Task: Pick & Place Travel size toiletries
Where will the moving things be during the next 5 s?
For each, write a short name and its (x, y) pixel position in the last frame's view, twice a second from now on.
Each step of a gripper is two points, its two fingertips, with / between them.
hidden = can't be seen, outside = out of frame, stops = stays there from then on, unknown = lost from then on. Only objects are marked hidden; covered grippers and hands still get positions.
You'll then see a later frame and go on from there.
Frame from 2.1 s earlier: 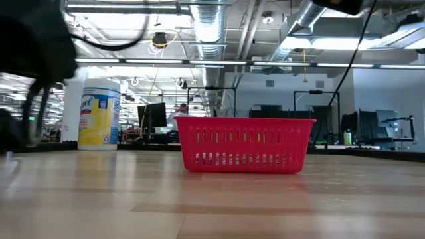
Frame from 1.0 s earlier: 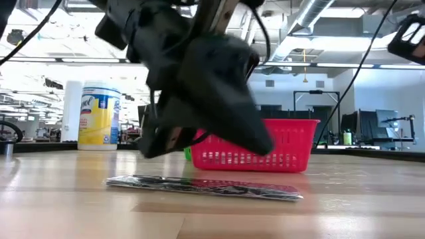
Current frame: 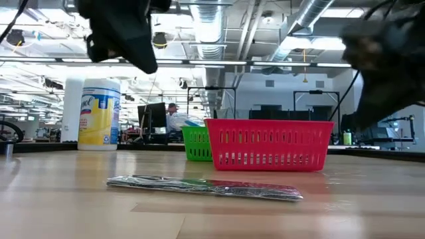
red plastic basket: (269, 144) (245, 144) (208, 144) (204, 144) (200, 144) (200, 144) (213, 144) stops
robot's left gripper: (157, 72)/(157, 72) (80, 106)/(80, 106) (70, 100)/(70, 100) (98, 141)/(98, 141) (126, 129)/(126, 129) (138, 142)/(138, 142) (157, 136)/(157, 136) (96, 135)/(96, 135) (108, 119)/(108, 119) (130, 137)/(130, 136) (149, 160)/(149, 160)
robot's right gripper: (358, 126)/(358, 126) (322, 140)/(322, 140) (272, 144)/(272, 144) (304, 118)/(304, 118) (309, 116)/(309, 116) (302, 102)/(302, 102) (301, 96)/(301, 96) (309, 46)/(309, 46) (318, 24)/(318, 24) (286, 91)/(286, 91) (275, 122)/(275, 122)

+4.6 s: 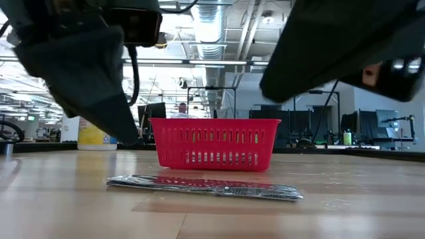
black comb in clear wrapper: (203, 188) (196, 190) (189, 191) (181, 193) (184, 193) (187, 193) (184, 193) (180, 183) (179, 167) (180, 166) (176, 151)
robot's left gripper: (137, 140)/(137, 140) (139, 180)/(139, 179) (87, 192)/(87, 192) (87, 163)/(87, 163) (96, 161)/(96, 161) (114, 180)/(114, 180) (99, 207)/(99, 207) (82, 223)/(82, 223) (80, 226)/(80, 226) (80, 227)/(80, 227) (88, 199)/(88, 199)
robot's right gripper: (281, 98)/(281, 98) (275, 122)/(275, 122) (289, 130)/(289, 130) (281, 121)/(281, 121) (275, 104)/(274, 122) (301, 113)/(282, 136) (304, 155)/(272, 152) (303, 173)/(269, 163) (309, 200)/(274, 178) (282, 213)/(266, 196) (281, 214)/(280, 213)

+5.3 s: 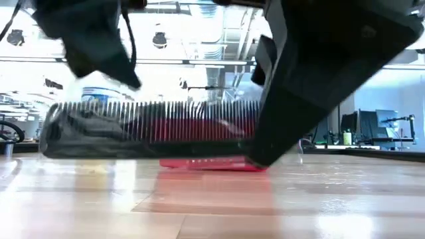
black comb in clear wrapper: (170, 129) (151, 77) (174, 57) (186, 67) (194, 74) (206, 83) (217, 102) (224, 114) hidden hidden hidden
robot's left gripper: (138, 95)/(138, 94) (149, 44)/(149, 44) (119, 74)/(119, 73) (127, 79)/(127, 79) (147, 92)/(147, 91) (158, 91)/(158, 91) (161, 91)/(161, 91) stops
robot's right gripper: (268, 173)/(267, 173) (224, 104)/(224, 104) (239, 82)/(239, 82) (221, 72)/(221, 72) (222, 78)/(222, 78) (228, 86)/(228, 86) (235, 108)/(235, 108) (244, 123)/(244, 123) (247, 141)/(247, 141) (245, 140)/(247, 141) (233, 121)/(234, 122)

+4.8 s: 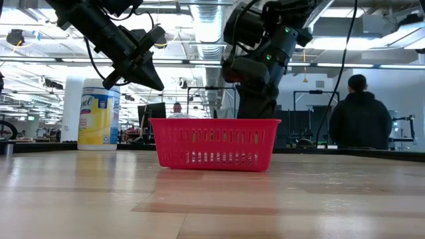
robot's left gripper: (163, 89)/(163, 89) (163, 89)/(163, 89) (164, 89)/(164, 88) (165, 88)/(165, 88) (166, 89)/(166, 89) (166, 89)/(166, 89) (166, 89)/(166, 89) (166, 85)/(166, 85) (148, 24)/(148, 24) (126, 19)/(126, 19) (115, 15)/(115, 15)
robot's right gripper: (240, 134)/(241, 135) (234, 115)/(235, 116) (244, 108)/(245, 110) (275, 93)/(275, 96) (304, 88)/(304, 92) (321, 83)/(321, 87) (343, 89)/(342, 95) stops

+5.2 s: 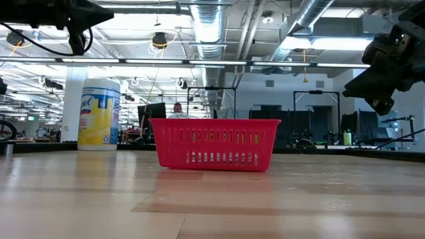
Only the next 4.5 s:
robot's left gripper: (116, 15)/(116, 15) (115, 31)/(115, 31) (113, 50)/(113, 50) (110, 59)/(110, 59) (110, 57)/(110, 57) (110, 57)/(110, 56) (110, 57)/(110, 56) (110, 56)/(110, 55) stops

